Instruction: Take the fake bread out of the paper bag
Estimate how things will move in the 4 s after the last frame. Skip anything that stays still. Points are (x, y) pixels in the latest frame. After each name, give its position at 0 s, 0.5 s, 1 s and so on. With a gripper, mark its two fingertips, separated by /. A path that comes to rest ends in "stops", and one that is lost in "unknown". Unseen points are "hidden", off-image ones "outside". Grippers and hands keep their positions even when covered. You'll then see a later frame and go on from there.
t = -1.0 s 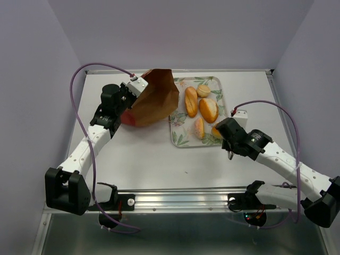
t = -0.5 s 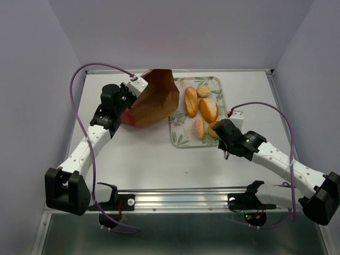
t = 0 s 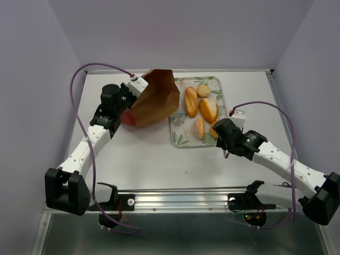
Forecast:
red and brown paper bag: (151, 99) (151, 99) (141, 91) (131, 83) (123, 78) (119, 76) (116, 76) stops
metal tongs: (223, 141) (224, 137) (229, 125) (233, 114) (237, 107) (240, 105) stops
robot's left gripper: (133, 90)/(133, 90) (134, 90)/(134, 90) (133, 82)/(133, 82) (120, 67)/(120, 67) (107, 71)/(107, 71) (104, 69)/(104, 69) (92, 69)/(101, 66) (80, 67)/(99, 66) (81, 76)/(102, 83)
robot's right gripper: (221, 140)/(229, 142) (224, 135)/(232, 136) (229, 104)/(235, 105) (238, 104)/(244, 105) (237, 110)/(244, 112) (236, 109)/(247, 111) (235, 106)/(249, 108) (236, 95)/(252, 98) (242, 101)/(260, 107)

